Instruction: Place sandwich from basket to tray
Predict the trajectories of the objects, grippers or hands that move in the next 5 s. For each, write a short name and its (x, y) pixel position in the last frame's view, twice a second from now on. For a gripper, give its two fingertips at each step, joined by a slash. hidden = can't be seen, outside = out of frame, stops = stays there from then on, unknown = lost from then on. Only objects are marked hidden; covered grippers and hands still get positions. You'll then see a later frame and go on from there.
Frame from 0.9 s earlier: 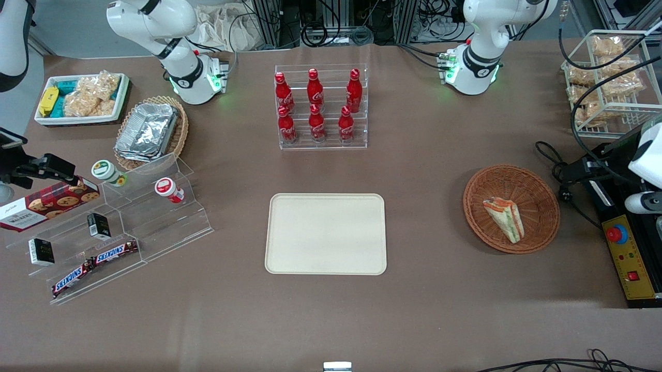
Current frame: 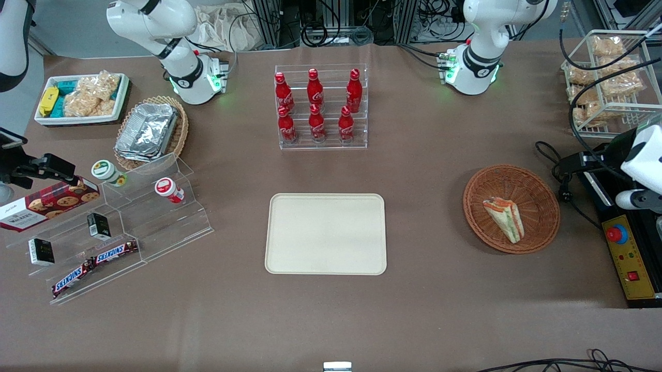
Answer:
wrapped triangular sandwich: (505, 218) (505, 218) (505, 218) (505, 218) (505, 218) (505, 216) (528, 202) (483, 199) hidden hidden hidden
gripper: (562, 179)/(606, 176) (543, 197)/(581, 193) (526, 218)/(556, 209) (507, 236)/(531, 221) (500, 230)/(522, 216) (506, 227)/(515, 221) (529, 210)/(538, 206) (493, 202)/(500, 202) (391, 219)/(397, 220) (372, 238)/(377, 239) (359, 234)/(370, 235)

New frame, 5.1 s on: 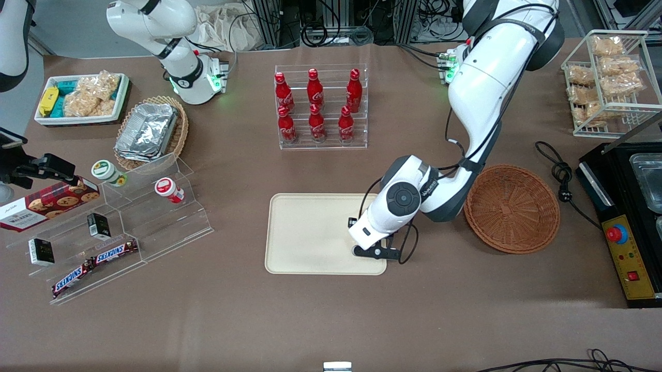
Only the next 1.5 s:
gripper: (357, 234)/(373, 236) (366, 237)/(397, 237) (474, 222)/(513, 221) (548, 202)/(591, 201)

